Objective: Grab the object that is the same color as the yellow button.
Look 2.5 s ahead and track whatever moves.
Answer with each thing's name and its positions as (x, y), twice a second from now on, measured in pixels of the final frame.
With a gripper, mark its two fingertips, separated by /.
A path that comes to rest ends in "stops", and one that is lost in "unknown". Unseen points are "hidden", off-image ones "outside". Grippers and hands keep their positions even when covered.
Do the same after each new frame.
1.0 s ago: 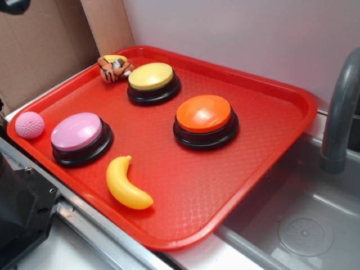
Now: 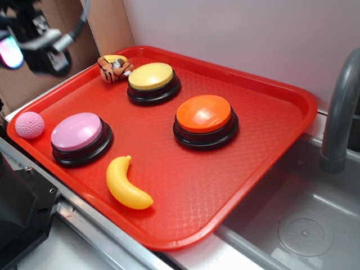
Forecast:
robot's right gripper: (22, 68)/(58, 72) (56, 116)/(101, 118) (82, 152)/(126, 153) (104, 171)/(147, 172) (114, 187)/(155, 188) (118, 186)/(146, 187)

